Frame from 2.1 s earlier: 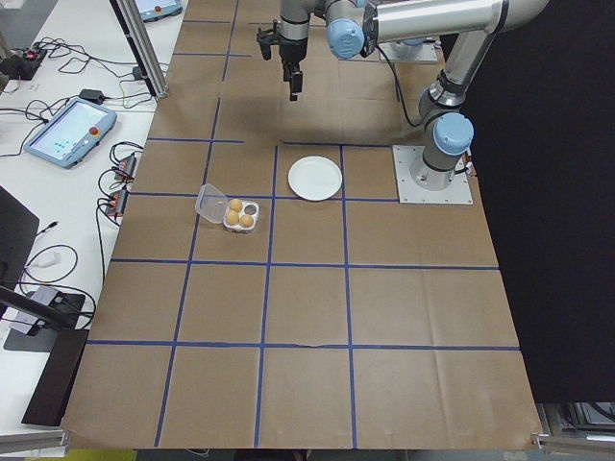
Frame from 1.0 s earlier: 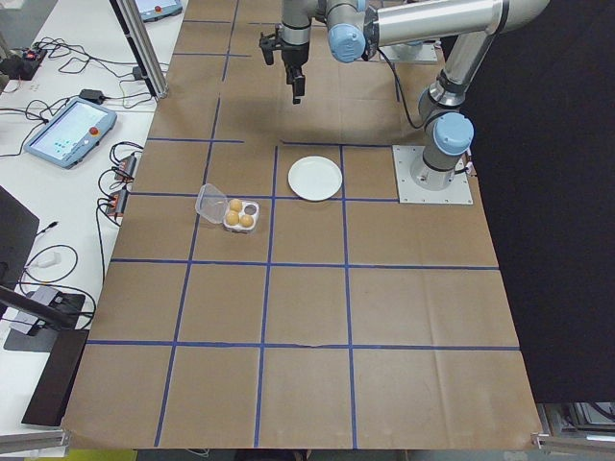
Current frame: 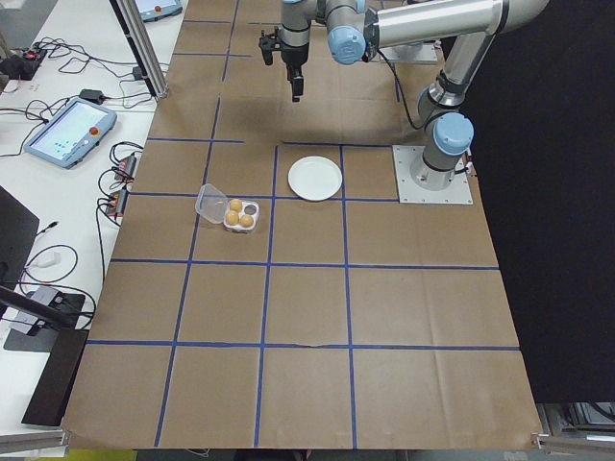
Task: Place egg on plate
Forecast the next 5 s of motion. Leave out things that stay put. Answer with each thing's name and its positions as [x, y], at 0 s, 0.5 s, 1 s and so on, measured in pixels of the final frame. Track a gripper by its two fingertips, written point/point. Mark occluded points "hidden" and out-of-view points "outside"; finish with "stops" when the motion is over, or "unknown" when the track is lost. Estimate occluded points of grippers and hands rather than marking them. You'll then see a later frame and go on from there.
robot's left gripper: [296, 102]/[291, 82] [296, 103]/[292, 83] [297, 127]/[288, 107] [301, 174]/[287, 157] [274, 205]/[269, 185] [258, 219]/[262, 196] [252, 231]/[257, 208] [250, 234]/[254, 212] [248, 234]/[252, 213] stops

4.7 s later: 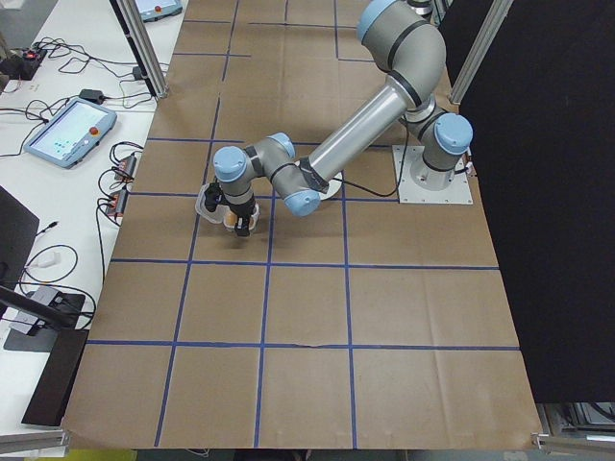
brown egg: [246, 221] [246, 221] [246, 221] [246, 221] [248, 219] [264, 203] [280, 186] [293, 175] [302, 169] [307, 166] hidden
robot's left gripper: [246, 234]/[250, 214] [244, 232]/[248, 213] [245, 229]/[248, 214] [245, 225]/[246, 220] [243, 222]/[243, 222] [243, 218]/[243, 218] [263, 195]/[263, 195] [303, 177]/[300, 163] [310, 178]/[305, 157] [286, 182]/[286, 159] [247, 198]/[261, 177]

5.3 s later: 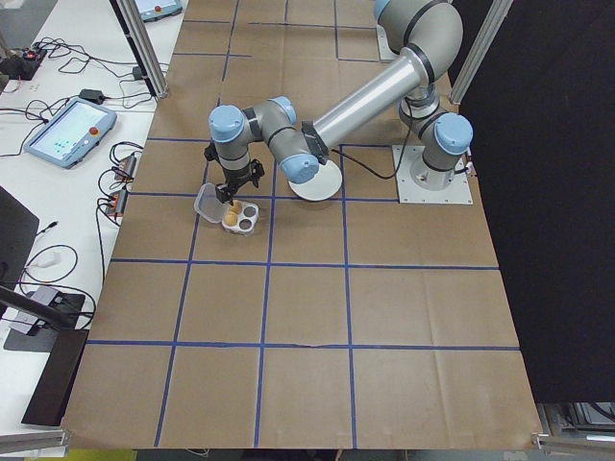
robot's left gripper: [232, 203]/[255, 187] [221, 208]/[249, 202] [213, 212]/[242, 211] [215, 214]/[243, 213] [218, 216]/[244, 215] [224, 217]/[245, 216] [222, 218]/[244, 216] [222, 218]/[244, 217] [228, 220]/[239, 219] [234, 226]/[239, 225] [233, 225]/[237, 225]

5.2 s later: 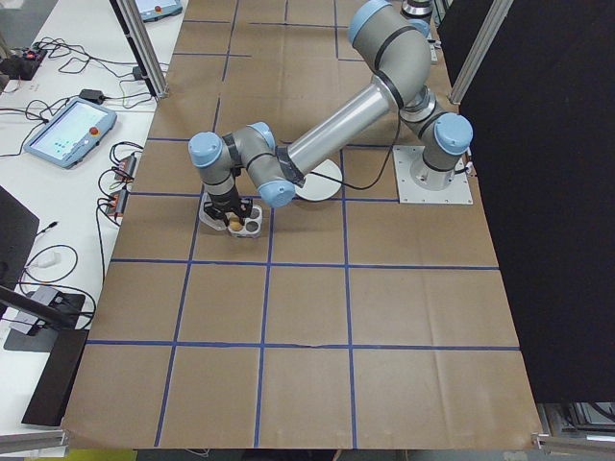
brown egg: [234, 224] [245, 207] [274, 189] [301, 171] [302, 169] [303, 167] [309, 163] [309, 163] [308, 162] [308, 162] hidden
robot's left gripper: [233, 225]/[237, 224] [248, 213]/[252, 213] [277, 193]/[280, 192] [292, 173]/[314, 160] [296, 161]/[316, 147] [285, 161]/[306, 147] [271, 163]/[285, 140] [264, 177]/[266, 151] [250, 202]/[246, 179] [234, 213]/[233, 192] [238, 216]/[238, 197]

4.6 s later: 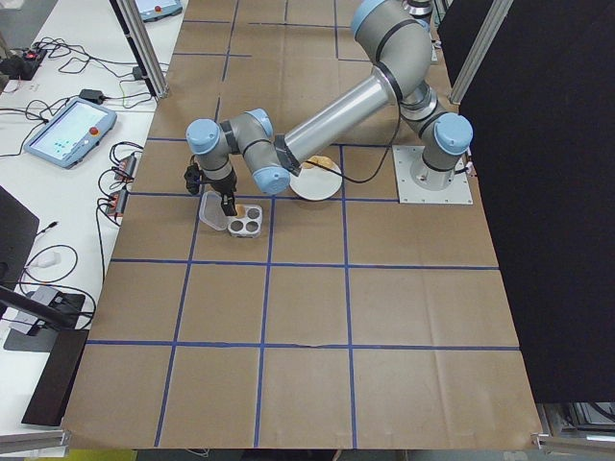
brown egg: [237, 210] [237, 210] [237, 210] [238, 210] [238, 210] [239, 209] [257, 195] [282, 175] [298, 165] [306, 162] [308, 166]
robot's left gripper: [234, 214]/[234, 193] [238, 217]/[238, 197] [240, 220]/[240, 202] [239, 220]/[239, 204] [240, 216]/[240, 209] [240, 212]/[240, 212] [246, 203]/[246, 203] [274, 180]/[274, 180] [306, 164]/[306, 163] [308, 166]/[307, 164] [310, 178]/[302, 158]

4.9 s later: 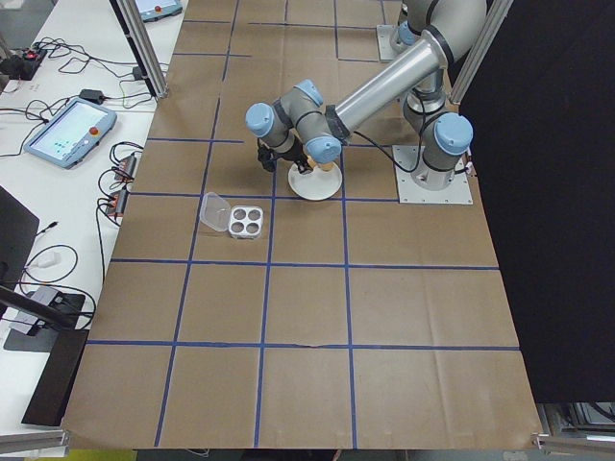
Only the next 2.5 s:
brown egg: [308, 163] [306, 173] [303, 182] [302, 188] stops
robot's left gripper: [311, 176]/[302, 156] [306, 185]/[299, 165] [268, 174]/[263, 155] [245, 116]/[246, 97] [265, 87]/[265, 67] [277, 84]/[276, 66]

